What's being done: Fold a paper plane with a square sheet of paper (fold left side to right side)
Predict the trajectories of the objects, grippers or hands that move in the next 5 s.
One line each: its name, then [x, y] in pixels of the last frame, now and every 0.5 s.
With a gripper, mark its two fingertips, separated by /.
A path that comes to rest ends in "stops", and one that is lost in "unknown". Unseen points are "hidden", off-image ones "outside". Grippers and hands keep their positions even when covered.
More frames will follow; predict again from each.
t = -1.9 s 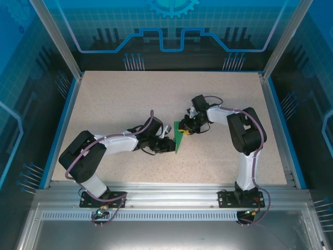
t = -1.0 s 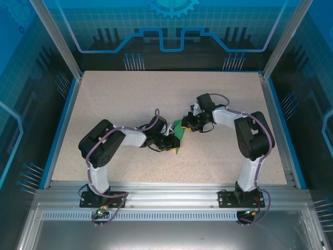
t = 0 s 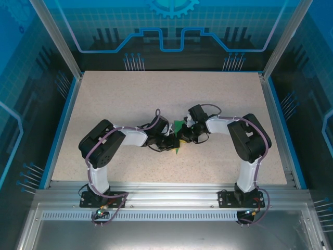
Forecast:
robot's left gripper: [178, 148]/[179, 147] [178, 148]/[179, 147] [178, 148]/[179, 147] [178, 148]/[179, 147] [178, 148]/[179, 147] [176, 152]/[178, 152] [170, 156]/[173, 156] [150, 136]/[161, 135] [142, 132]/[155, 131] [137, 131]/[151, 129] [135, 129]/[149, 128]
robot's right gripper: [177, 140]/[178, 140] [177, 139]/[178, 139] [179, 133]/[180, 133] [181, 128]/[182, 129] [186, 120]/[187, 120] [186, 120]/[187, 120] [184, 108]/[191, 110] [184, 111]/[196, 113] [182, 131]/[187, 132] [179, 126]/[179, 126] [183, 139]/[185, 140]

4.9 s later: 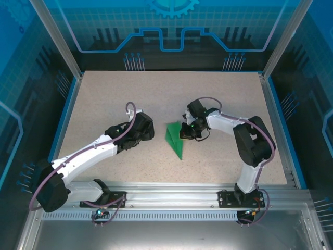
green paper plane: [175, 138] [180, 138] [181, 137] [180, 133] [182, 124] [185, 113] [187, 109] stops
robot's left gripper: [135, 130]/[149, 129] [129, 127]/[149, 124] [127, 127]/[147, 125] [127, 128]/[147, 126] [125, 126]/[145, 126] [124, 128]/[144, 127] [124, 129]/[144, 130] [124, 128]/[145, 128] [111, 117]/[130, 111] [99, 124]/[118, 118] [103, 121]/[121, 118]
robot's right gripper: [181, 138]/[181, 138] [187, 130]/[196, 130] [180, 147]/[189, 145] [182, 144]/[182, 144] [184, 113]/[184, 113] [186, 115]/[188, 115] [185, 115]/[189, 115] [184, 114]/[195, 112] [215, 116]/[235, 116] [227, 132]/[246, 134] [219, 118]/[236, 117]

